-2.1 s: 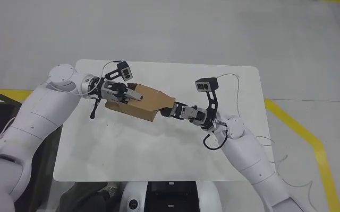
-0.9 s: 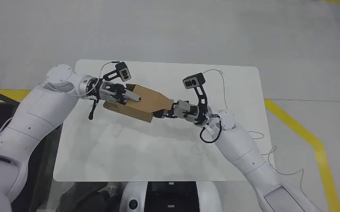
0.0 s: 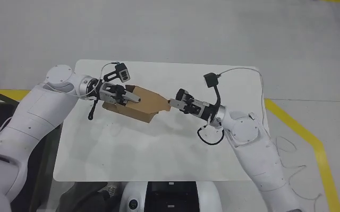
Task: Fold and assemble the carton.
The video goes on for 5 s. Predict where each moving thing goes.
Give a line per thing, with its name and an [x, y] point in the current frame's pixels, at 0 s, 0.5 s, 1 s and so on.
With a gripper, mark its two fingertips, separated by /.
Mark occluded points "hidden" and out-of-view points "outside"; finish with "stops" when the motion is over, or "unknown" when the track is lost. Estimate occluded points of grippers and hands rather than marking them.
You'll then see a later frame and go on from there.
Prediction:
brown cardboard carton: [137, 103] [134, 102] [133, 102] [133, 103] [134, 104] [134, 105] [129, 98] [139, 104] [141, 112] [144, 113] [144, 112]
robot's left gripper: [141, 101]/[141, 101] [141, 100]/[141, 100] [141, 99]/[141, 99] [141, 99]/[141, 99] [142, 101]/[142, 101] [141, 102]/[141, 101] [136, 95]/[136, 95] [147, 109]/[147, 109] [146, 117]/[146, 117] [151, 113]/[167, 119] [156, 100]/[168, 102]
robot's right gripper: [170, 103]/[175, 94] [161, 104]/[172, 98] [154, 109]/[166, 102] [154, 110]/[168, 102] [153, 107]/[166, 100] [152, 107]/[165, 100] [164, 106]/[175, 100] [168, 116]/[179, 103] [177, 119]/[185, 106] [179, 121]/[186, 107] [179, 125]/[185, 108]

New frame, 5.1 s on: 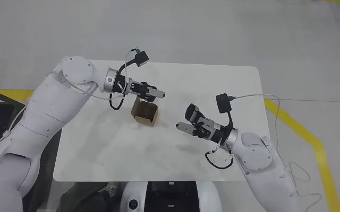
brown cardboard carton: [144, 112] [144, 112] [144, 112] [144, 112] [144, 112] [144, 112] [149, 102] [150, 100] [150, 100] [162, 94] [164, 92]
robot's left gripper: [155, 95]/[164, 95] [128, 55]/[131, 65] [101, 57]/[109, 70] [98, 57]/[106, 70] stops
robot's right gripper: [178, 127]/[185, 109] [165, 129]/[174, 111] [150, 125]/[167, 108] [139, 133]/[163, 109] [139, 137]/[161, 112] [141, 132]/[163, 111] [154, 113]/[179, 99] [148, 119]/[172, 103] [144, 112]/[170, 99] [167, 99]/[194, 94] [153, 104]/[182, 94]

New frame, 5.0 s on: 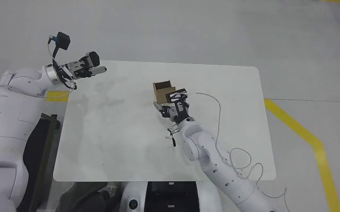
brown cardboard carton: [164, 92] [164, 92] [164, 92] [165, 92] [167, 91] [174, 89] [175, 89] stops
robot's right gripper: [153, 104]/[182, 94] [152, 94]/[183, 89] [164, 95]/[195, 93] [155, 100]/[185, 93] [156, 93]/[187, 89] [174, 92]/[205, 93] [165, 92]/[195, 90] [176, 90]/[191, 90] [182, 87]/[196, 88] [185, 85]/[193, 85] [187, 84]/[188, 84]

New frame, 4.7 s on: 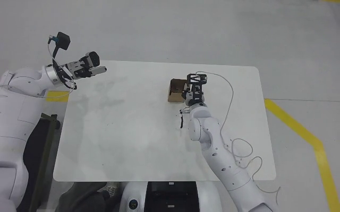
brown cardboard carton: [179, 90] [176, 88] [168, 92] [165, 94] [171, 90] [174, 94] [172, 98] [165, 100] [161, 102] stops
robot's left gripper: [98, 57]/[106, 70] [98, 57]/[106, 70] [98, 57]/[106, 70] [98, 57]/[106, 70] [99, 56]/[107, 71] [118, 84]/[128, 110] [129, 94]/[134, 123] [130, 87]/[135, 118] [140, 92]/[142, 126] [139, 88]/[142, 122] [142, 92]/[143, 127]
robot's right gripper: [185, 84]/[193, 85] [186, 82]/[186, 82] [179, 87]/[179, 87] [176, 88]/[176, 88] [184, 85]/[185, 85] [187, 95]/[187, 95] [183, 98]/[183, 98] [176, 100]/[176, 101] [172, 101]/[172, 101] stops

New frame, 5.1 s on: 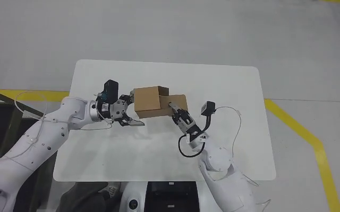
brown cardboard carton: [158, 103] [158, 103] [158, 102] [158, 103] [157, 104] [154, 102] [154, 105] [158, 116] [159, 123] stops
robot's left gripper: [142, 92]/[143, 127] [145, 95]/[145, 125] [145, 96]/[145, 122] [144, 96]/[144, 122] [144, 98]/[144, 119] [141, 96]/[141, 117] [141, 99]/[141, 120] [145, 108]/[143, 130] [147, 115]/[143, 138] stops
robot's right gripper: [170, 103]/[170, 103] [170, 103]/[170, 103] [169, 102]/[169, 103] [170, 100]/[169, 104] [173, 97]/[170, 103] [196, 90]/[192, 96] [179, 102]/[179, 102] [172, 111]/[172, 111] [157, 120]/[157, 120] [150, 122]/[150, 122] [146, 120]/[146, 120]

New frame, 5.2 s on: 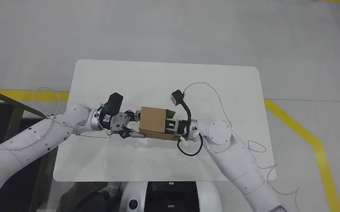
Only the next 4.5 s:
robot's left gripper: [149, 116]/[145, 138] [148, 112]/[142, 142] [143, 102]/[136, 138] [136, 94]/[132, 128] [141, 96]/[138, 129] [143, 96]/[140, 129] [141, 94]/[139, 126] [139, 100]/[133, 136] [140, 102]/[135, 138] [146, 103]/[142, 138]

